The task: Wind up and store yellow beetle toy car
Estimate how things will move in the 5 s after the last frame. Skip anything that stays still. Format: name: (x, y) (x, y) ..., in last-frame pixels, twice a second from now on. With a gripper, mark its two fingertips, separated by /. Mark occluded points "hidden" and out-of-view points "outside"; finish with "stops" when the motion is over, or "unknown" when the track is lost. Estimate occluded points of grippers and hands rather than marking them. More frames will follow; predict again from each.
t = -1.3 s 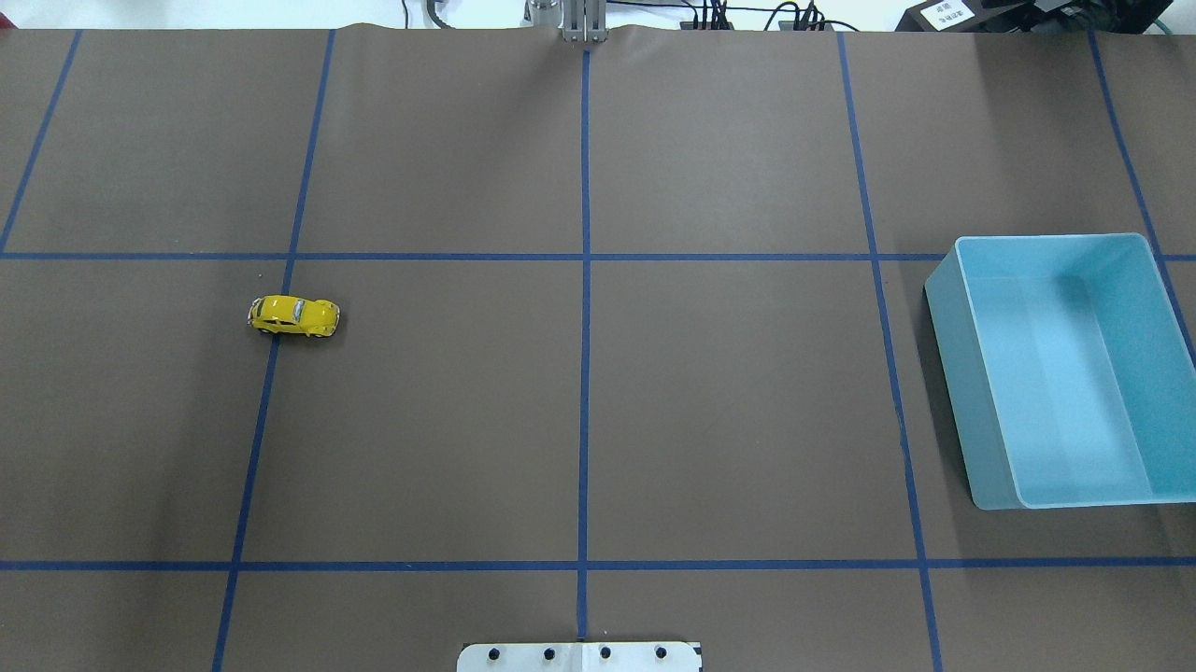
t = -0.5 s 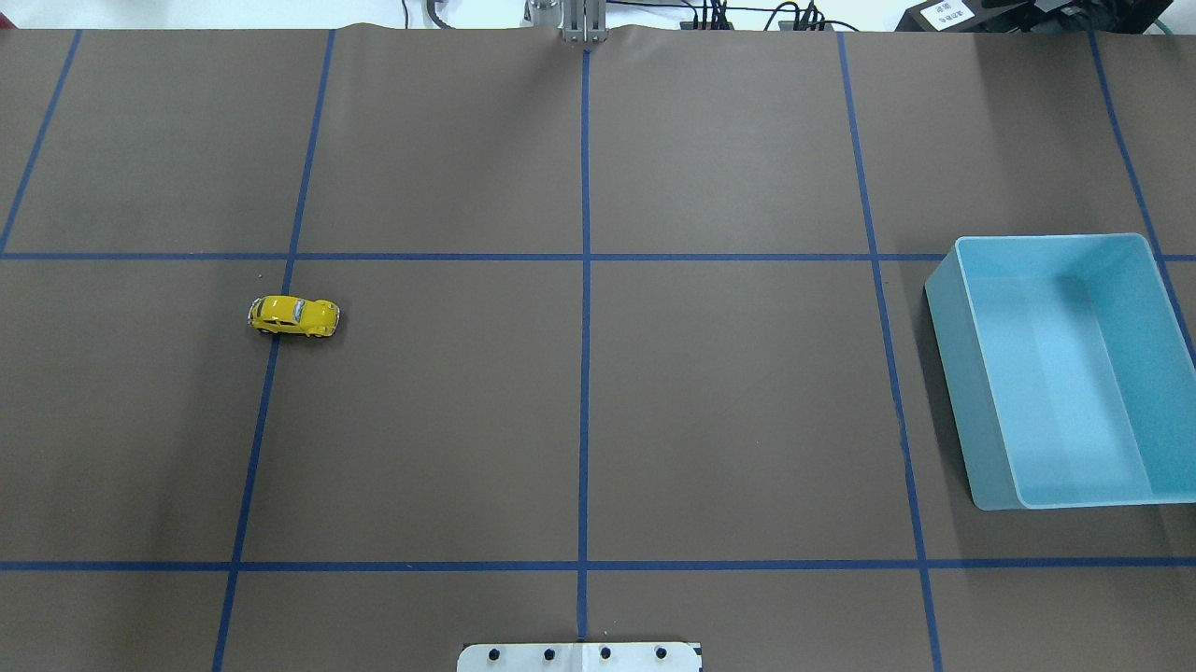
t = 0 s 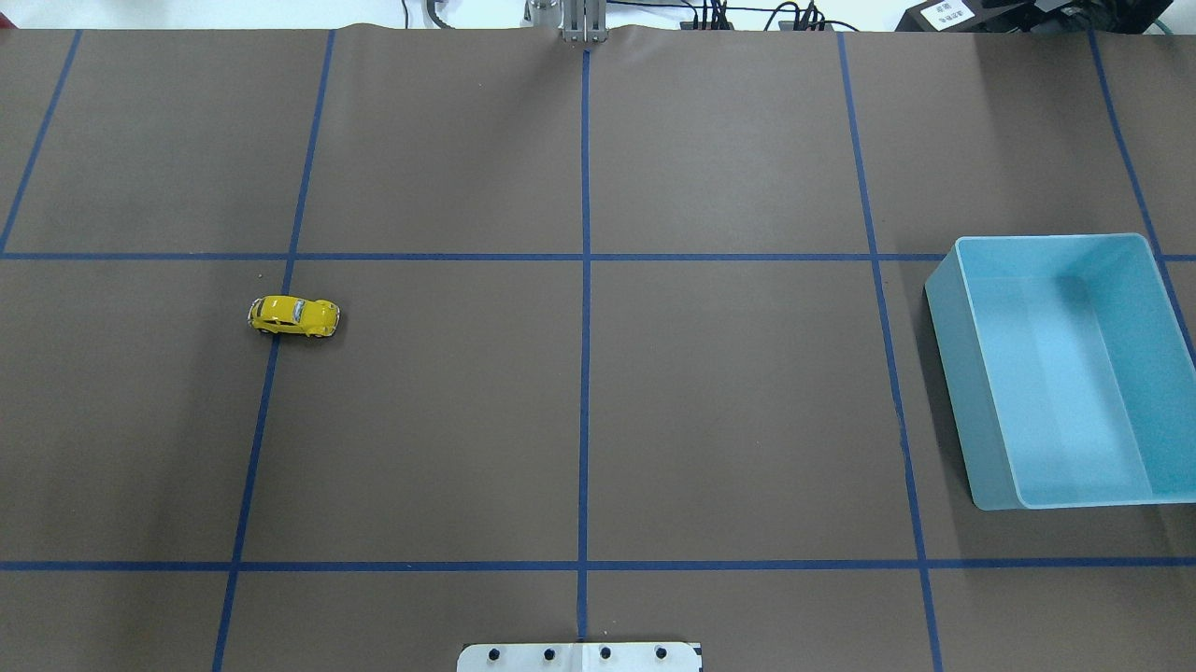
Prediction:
robot's left gripper: outside outside outside outside outside outside (77, 250)/(134, 290) (215, 287)/(251, 347) (251, 285)/(268, 351) (279, 278)/(282, 344) (284, 271)/(279, 336)

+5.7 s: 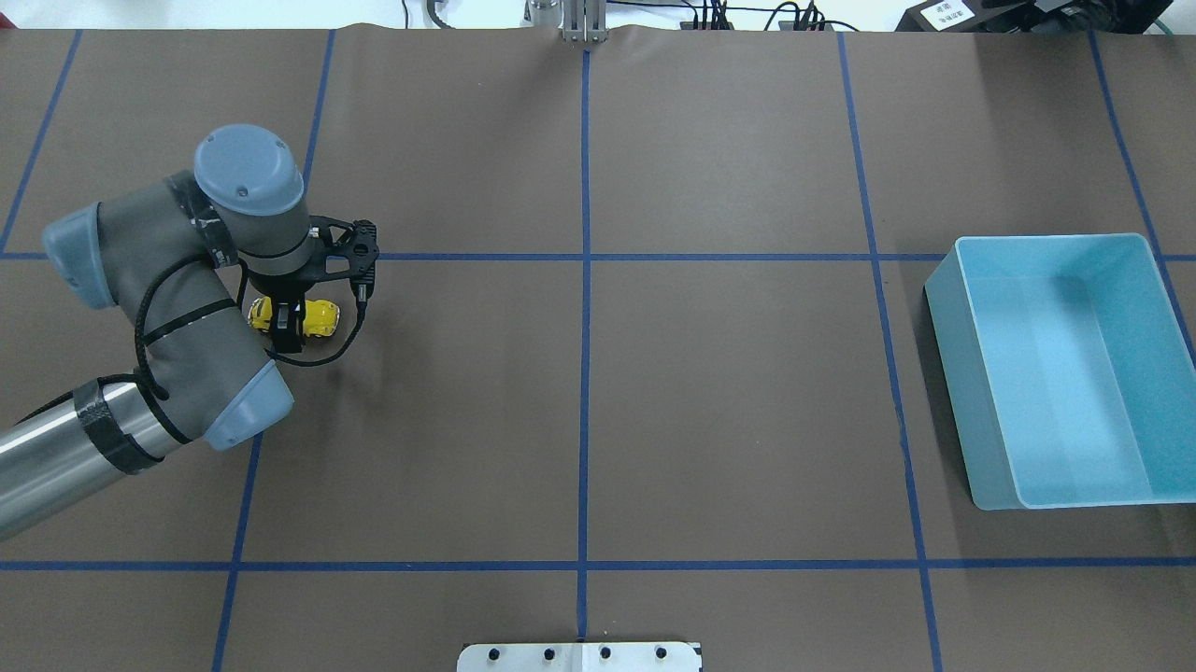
yellow beetle toy car: (293, 317) (293, 317) (293, 317) (293, 317) (293, 314) (293, 299) (292, 284) (291, 276) (289, 281) (285, 288) (277, 292)
robot's left gripper: (302, 277)/(297, 339) (310, 297)/(303, 357) (307, 293)/(300, 353) (303, 295)/(298, 346) (305, 298)/(301, 340) (301, 310)/(301, 311) (300, 278)/(300, 278) (302, 279)/(302, 279) (303, 283)/(303, 284) (300, 293)/(300, 293) (296, 294)/(296, 295)

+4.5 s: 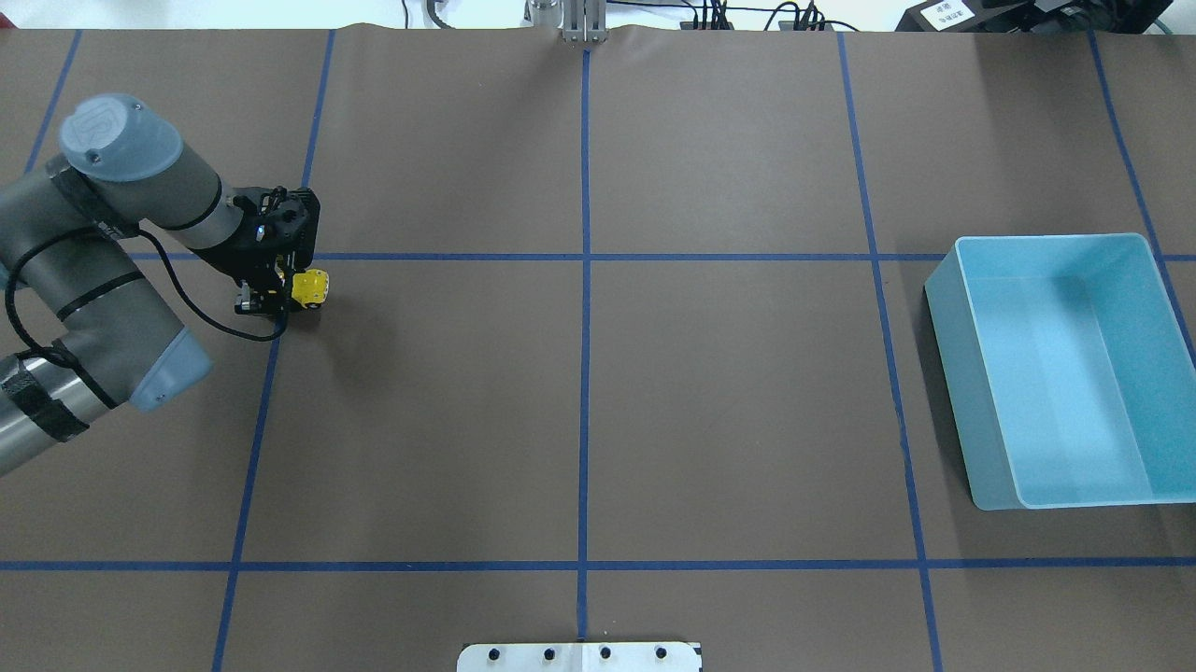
yellow beetle toy car: (286, 287) (278, 292) (270, 296) (252, 296) (233, 295) (212, 297) (186, 299) (163, 304) (198, 308) (382, 304) (580, 300)
robot's left gripper: (300, 292)/(300, 293) (297, 294)/(297, 295) (285, 300)/(285, 300) (266, 307)/(266, 307) (244, 299)/(244, 299) (227, 305)/(227, 305) (197, 302)/(197, 303) (173, 308)/(173, 308) (156, 274)/(137, 334) (150, 270)/(131, 330) (149, 265)/(132, 325)

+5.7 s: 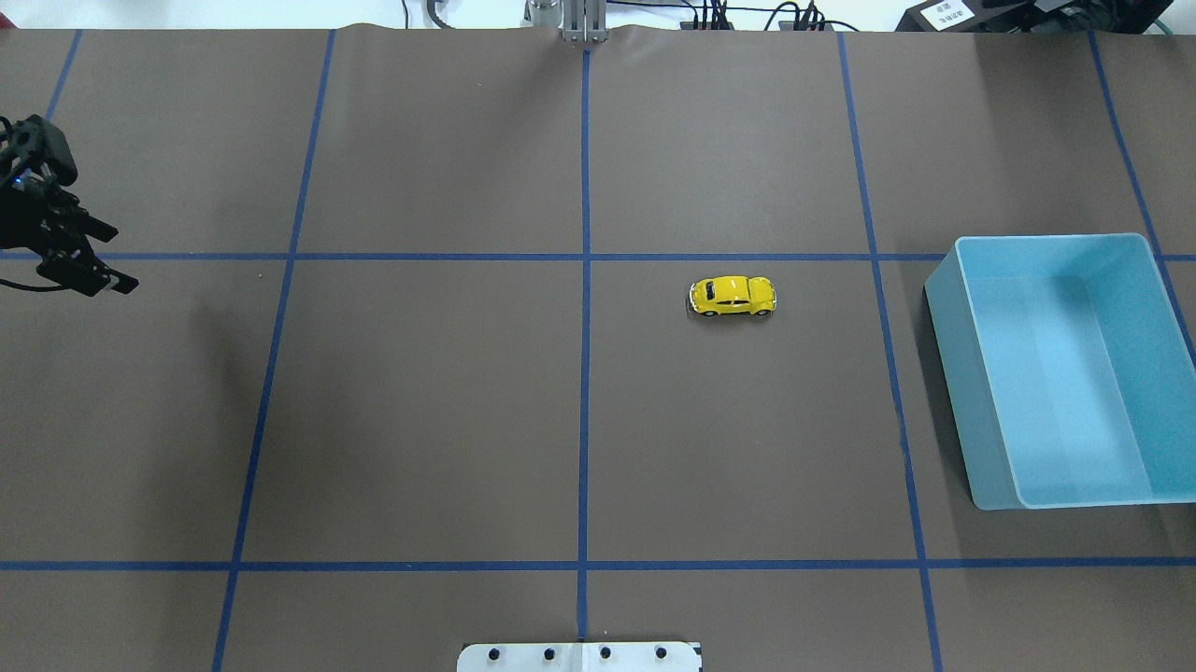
robot's left gripper: (116, 238)/(135, 285) (34, 215)/(77, 240) outside outside outside outside outside outside outside stops
robot's right gripper: outside outside (1191, 171)/outside (1074, 145)/(1127, 93) (928, 190)/(968, 131) (856, 257)/(884, 197) (784, 310)/(804, 246) (762, 323)/(777, 256) (754, 324)/(768, 264) (746, 323)/(759, 263) (738, 308)/(746, 246)

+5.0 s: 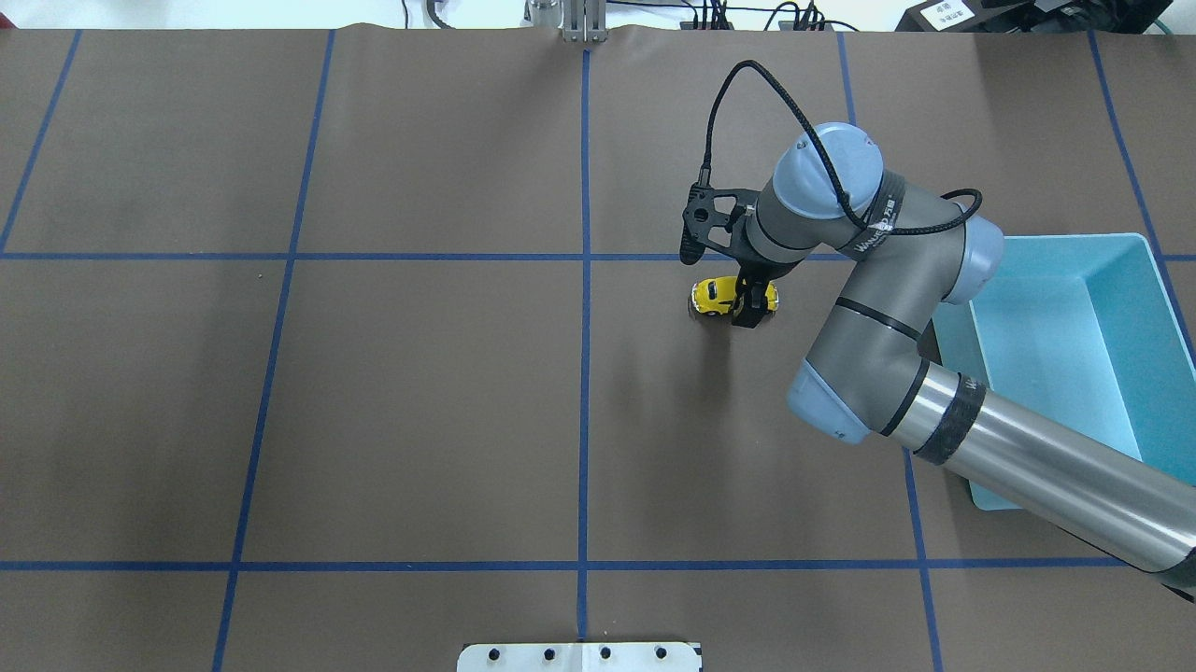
yellow beetle toy car: (734, 297) (734, 296) (738, 293) (777, 281) (935, 308) (1052, 351) (1053, 366) (1054, 380) (1063, 389) stops
robot's right gripper: (738, 308)/(746, 246) (739, 313)/(745, 253) (732, 313)/(736, 272) (774, 299)/(778, 266) (947, 336)/(950, 298) (1058, 375)/(1054, 335) (1067, 383)/(1062, 346) (1066, 388)/(1060, 352) (1066, 403)/(1055, 335) (1149, 362)/(1149, 294) outside

